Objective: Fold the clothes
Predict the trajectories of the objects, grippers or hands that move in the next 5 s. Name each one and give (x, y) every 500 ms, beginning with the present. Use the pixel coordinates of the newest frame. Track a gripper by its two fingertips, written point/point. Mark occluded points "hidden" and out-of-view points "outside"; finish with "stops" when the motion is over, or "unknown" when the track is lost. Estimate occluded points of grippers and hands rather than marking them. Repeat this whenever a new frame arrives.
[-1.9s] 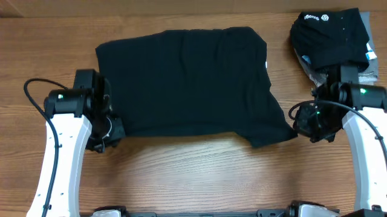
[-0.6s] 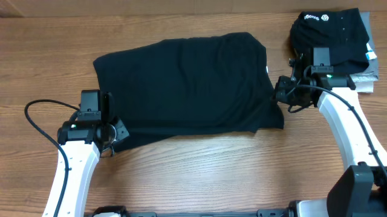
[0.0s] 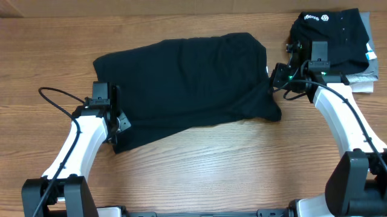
black t-shirt: (183, 87) (182, 87) (180, 86) (178, 86) (178, 86) (178, 86) (178, 86) (177, 85) stops
robot's left gripper: (114, 130)/(114, 130) (113, 126)/(113, 126) (105, 124)/(105, 124) (96, 131)/(115, 118) (103, 125)/(117, 119) (111, 122)/(113, 121) (112, 120)/(112, 120) (111, 123)/(111, 123) (107, 118)/(107, 118) (103, 113)/(103, 113) (118, 129)/(118, 128)
robot's right gripper: (272, 77)/(272, 77) (248, 77)/(248, 77) (252, 70)/(252, 70) (238, 76)/(264, 77) (247, 91)/(273, 91) (245, 94)/(264, 92) (243, 95)/(256, 93) (251, 79)/(252, 79) (250, 60)/(250, 59) (236, 63)/(259, 61) (266, 67)/(292, 76)

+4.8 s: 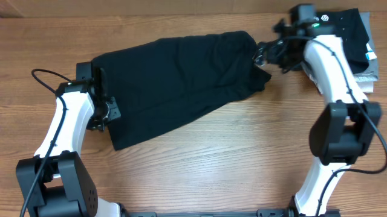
robot's left gripper: (109, 122)/(109, 122) (134, 131)/(136, 130) (143, 150)/(145, 149) (138, 149)/(138, 149) (127, 145)/(127, 145) (125, 159)/(125, 159) (126, 145)/(138, 142) (115, 109)/(139, 100) (121, 98)/(121, 98) (110, 79)/(110, 79) (97, 85)/(110, 84)
robot's right gripper: (254, 61)/(280, 67) (255, 78)/(280, 87) (254, 85)/(277, 93) (255, 80)/(263, 82) (266, 89)/(267, 90) (266, 94)/(273, 97) (268, 63)/(293, 72) (244, 63)/(271, 65) (243, 63)/(269, 65) (242, 62)/(269, 64) (240, 54)/(267, 56)

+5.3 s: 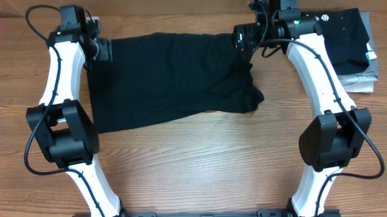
black t-shirt: (170, 78) (170, 78) (170, 78) (170, 78) (170, 79) (171, 79) (171, 80) (171, 80) (177, 80) (181, 89) (186, 92)
robot's left gripper: (92, 54)/(109, 52) (78, 43)/(95, 40) (83, 47)/(99, 43) (96, 50)/(97, 50) (107, 58)/(107, 58) (113, 54)/(113, 54) (109, 57)/(109, 56) (99, 59)/(99, 59) (91, 68)/(91, 67) (89, 72)/(89, 72) (101, 87)/(101, 87)
robot's right gripper: (230, 40)/(257, 37) (224, 46)/(250, 41) (225, 51)/(251, 45) (225, 49)/(251, 44) (222, 21)/(247, 15) (232, 36)/(255, 34) (229, 41)/(247, 40) (237, 40)/(238, 40) (249, 26)/(249, 26) (265, 49)/(267, 49) (267, 63)/(267, 63)

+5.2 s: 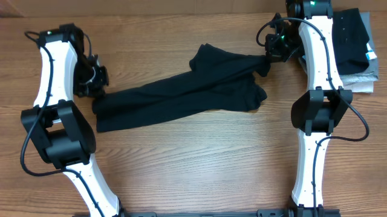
robot's left gripper: (105, 99)/(105, 99) (96, 107)/(116, 101) (99, 100)/(113, 97) (98, 99)/(114, 94) (98, 98)/(114, 93) (98, 97)/(114, 93) (98, 95)/(114, 91) (98, 93)/(114, 89) (97, 94)/(114, 89) (98, 95)/(114, 90) (106, 108)/(128, 100)
robot's right gripper: (267, 62)/(267, 62) (260, 61)/(273, 63) (220, 43)/(241, 38) (198, 53)/(218, 42) (197, 57)/(214, 47) (203, 52)/(206, 51) (211, 44)/(211, 44) (224, 51)/(224, 51) (233, 57)/(233, 57) (251, 90)/(253, 90) (242, 68)/(269, 71)

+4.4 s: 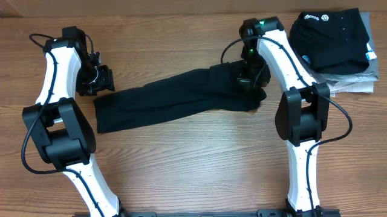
black t-shirt: (184, 97) (184, 97) (184, 97) (186, 97) (178, 98) (178, 95) (177, 93) (178, 92) (175, 92) (173, 92) (171, 94)
robot's left gripper: (97, 94)/(114, 89) (109, 106)/(124, 101) (90, 112)/(116, 102) (101, 111)/(106, 108) (95, 109)/(96, 109) (71, 93)/(72, 93) (147, 73)/(148, 73) (165, 72)/(165, 72) (133, 79)/(134, 79) (139, 82)/(164, 83) (109, 71)/(139, 68)
robot's right gripper: (247, 92)/(247, 92) (244, 69)/(270, 72) (241, 68)/(268, 71) (240, 64)/(267, 67) (237, 64)/(258, 67) (229, 59)/(241, 62) (229, 59)/(242, 62) (229, 59)/(243, 62) (228, 58)/(243, 61) (225, 58)/(246, 62) (224, 76)/(245, 78)

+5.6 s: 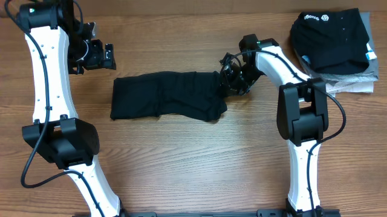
black t-shirt: (169, 95) (167, 95) (164, 94) (164, 94) (164, 94) (164, 94) (163, 95) (159, 92) (156, 91) stops
robot's left gripper: (84, 73)/(115, 67) (82, 72)/(113, 67) (82, 67)/(113, 62) (85, 67)/(115, 62) (121, 70)/(150, 71) (151, 80)/(175, 87) (150, 84)/(150, 84) (142, 75)/(143, 75) (139, 74)/(139, 74) (140, 73)/(140, 73) (124, 71)/(124, 71)
robot's right gripper: (217, 96)/(218, 96) (240, 77)/(240, 77) (172, 85)/(174, 85) (145, 96)/(161, 93) (217, 54)/(236, 61) (224, 53)/(243, 60) (224, 53)/(244, 60) (210, 69)/(226, 73) (172, 88)/(185, 89) (169, 90)/(177, 91) (167, 100)/(168, 100)

